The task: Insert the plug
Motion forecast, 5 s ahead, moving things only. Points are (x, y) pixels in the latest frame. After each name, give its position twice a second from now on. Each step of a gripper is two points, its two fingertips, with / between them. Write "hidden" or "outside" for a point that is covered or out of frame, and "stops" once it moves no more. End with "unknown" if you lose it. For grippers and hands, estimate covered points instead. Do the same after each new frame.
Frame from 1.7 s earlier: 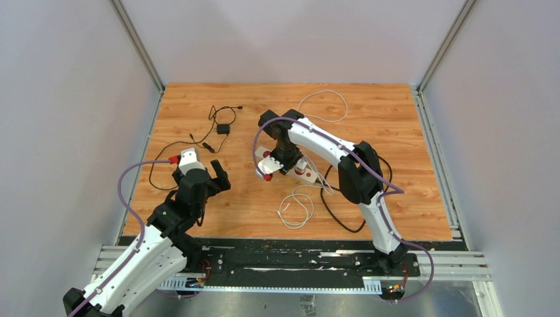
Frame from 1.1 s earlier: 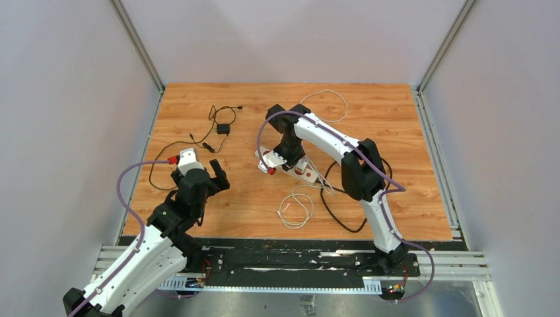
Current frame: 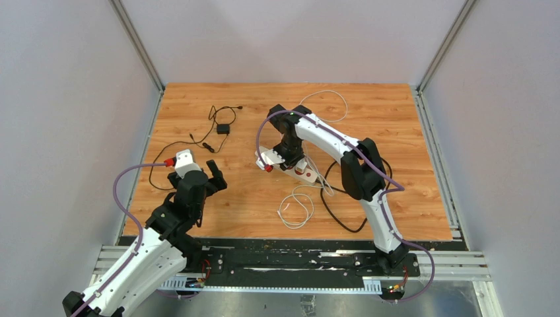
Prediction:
robot's right gripper: (294, 167)/(289, 162) (294, 168)/(288, 162) (294, 166)/(287, 159) (297, 162)/(283, 149) (300, 164)/(284, 151) (290, 153)/(283, 132) (299, 139)/(311, 133) (296, 150)/(305, 147) (293, 155)/(298, 153) stops

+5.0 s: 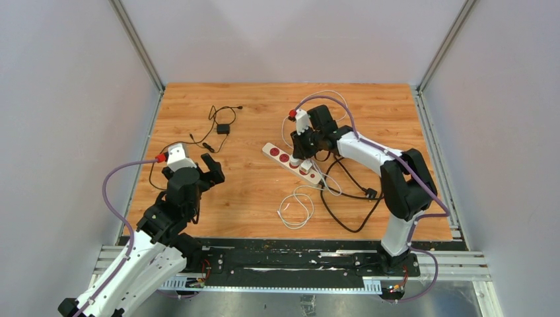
robot's left gripper: (193, 171)/(218, 162) (191, 172)/(216, 163) (188, 173)/(214, 163) (187, 173)/(212, 163) (185, 173)/(210, 163) (184, 173)/(208, 162) (187, 169)/(212, 158) (183, 161)/(208, 154) (178, 165)/(202, 164) (182, 169)/(201, 168) (189, 171)/(205, 166)
robot's right gripper: (293, 158)/(296, 156) (294, 160)/(297, 158) (292, 158)/(295, 157) (291, 156)/(293, 155) (290, 157)/(295, 155) (288, 165)/(304, 157) (300, 158)/(320, 148) (323, 157)/(345, 150) (323, 158)/(343, 152) (325, 158)/(345, 153) (332, 154)/(353, 151)

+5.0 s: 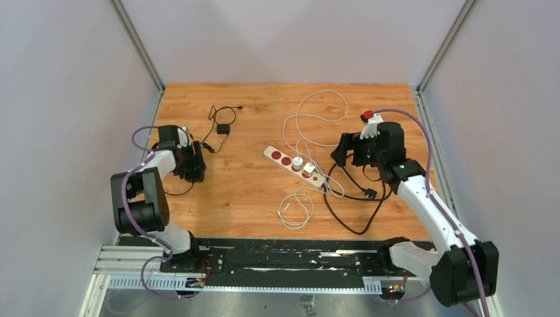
black power adapter: (194, 172) (224, 154) (242, 149) (240, 147) (242, 147) (253, 143) (281, 134) (293, 156) (289, 167) (288, 169) (285, 166)
robot's left gripper: (189, 171)/(205, 166) (217, 152)/(231, 144) (236, 146)/(246, 136) (234, 145)/(242, 134) (230, 142)/(237, 130) (224, 144)/(235, 131) (207, 150)/(230, 139) (259, 158)/(274, 180) (281, 168)/(287, 191) (285, 174)/(287, 181) (284, 173)/(286, 181)
robot's right gripper: (332, 154)/(354, 150) (320, 144)/(337, 137) (252, 166)/(265, 146) (232, 155)/(246, 138) (228, 147)/(233, 140) (243, 139)/(248, 133) (276, 138)/(277, 130) (295, 167)/(291, 159) (289, 175)/(285, 166) (288, 179)/(283, 171) (290, 180)/(282, 153)

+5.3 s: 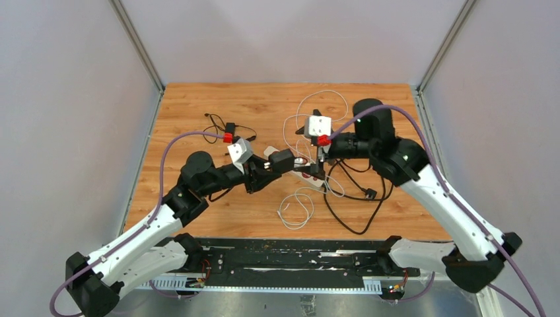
black power adapter: (281, 161) (268, 138) (263, 136) (262, 135) (269, 132) (282, 129) (283, 143) (284, 149) stops
robot's left gripper: (278, 166)/(282, 174) (268, 145)/(273, 150) (268, 145)/(272, 151) (268, 144)/(272, 150) (255, 143)/(267, 160) (194, 161)/(217, 156) (183, 167)/(207, 159) (201, 167)/(224, 160) (238, 150)/(254, 137) (259, 135)/(260, 134) (263, 112)/(263, 112)
robot's right gripper: (293, 168)/(295, 134) (279, 152)/(290, 136) (267, 139)/(273, 129) (258, 138)/(260, 131) (261, 134)/(264, 130) (281, 122)/(287, 118) (276, 146)/(280, 140) (278, 154)/(282, 148) (279, 151)/(283, 145) stops

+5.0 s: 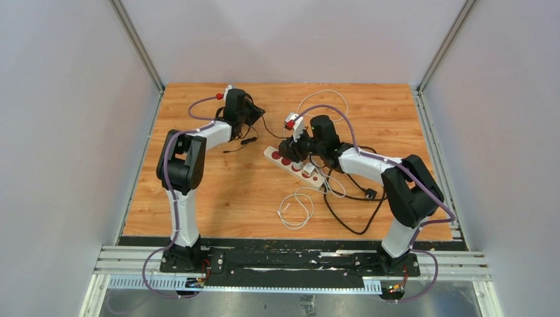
robot's left gripper: (263, 111)/(263, 111) (259, 123)/(270, 113) (251, 123)/(268, 112) (236, 138)/(255, 128) (231, 142)/(250, 132) (227, 144)/(247, 134) (222, 148)/(243, 137) (217, 149)/(238, 137) (213, 147)/(234, 136) (206, 151)/(228, 139) (200, 150)/(222, 138)

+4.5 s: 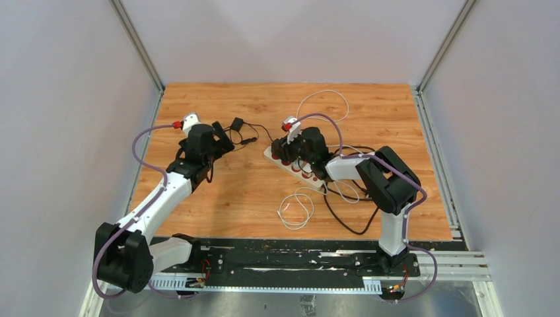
robot's left gripper: (206, 151)/(228, 139) (199, 150)/(222, 138) (192, 153)/(215, 141) (191, 154)/(214, 142) (186, 156)/(210, 144) (186, 156)/(210, 144) (191, 156)/(214, 144) (191, 155)/(215, 142) (191, 153)/(214, 140) (189, 151)/(212, 138) (182, 147)/(206, 134)
robot's right gripper: (275, 155)/(280, 151) (274, 157)/(279, 152) (274, 158)/(278, 153) (273, 157)/(278, 152) (273, 157)/(278, 152) (273, 156)/(278, 151) (274, 157)/(279, 152) (271, 162)/(280, 154) (269, 171)/(286, 158) (275, 162)/(294, 150) (304, 140)/(329, 132)

